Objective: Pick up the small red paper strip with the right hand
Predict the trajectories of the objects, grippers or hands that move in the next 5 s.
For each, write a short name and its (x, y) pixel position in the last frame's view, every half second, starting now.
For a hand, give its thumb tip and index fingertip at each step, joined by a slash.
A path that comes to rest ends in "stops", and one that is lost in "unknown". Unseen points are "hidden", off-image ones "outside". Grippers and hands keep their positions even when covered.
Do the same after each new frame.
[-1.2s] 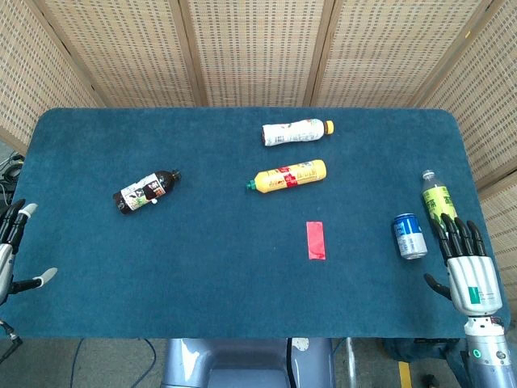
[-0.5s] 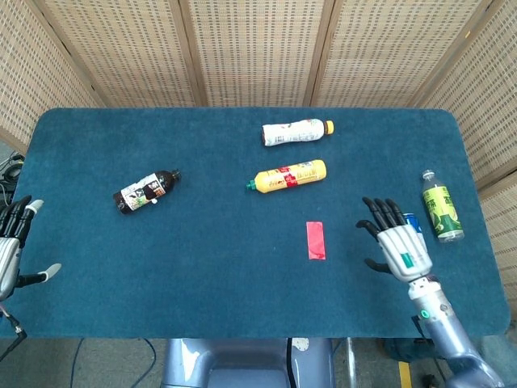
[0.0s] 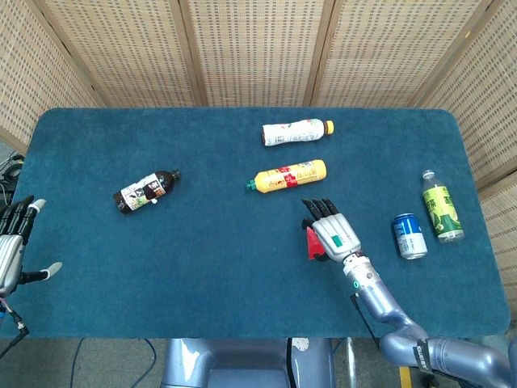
small red paper strip: (316, 240) (316, 240) (316, 240) (316, 239) (315, 239) (316, 240) (316, 240) (315, 238) (315, 234) (317, 222) (322, 186)
right robot hand: (314, 255)/(304, 227) (312, 260)/(301, 232) (311, 261)/(300, 236) (314, 258)/(304, 234) (318, 255)/(311, 233) (317, 257)/(312, 240) (318, 256)/(315, 243) (321, 253)/(318, 244) (323, 244)/(320, 238) (325, 225)/(322, 219) (332, 183)/(330, 177)

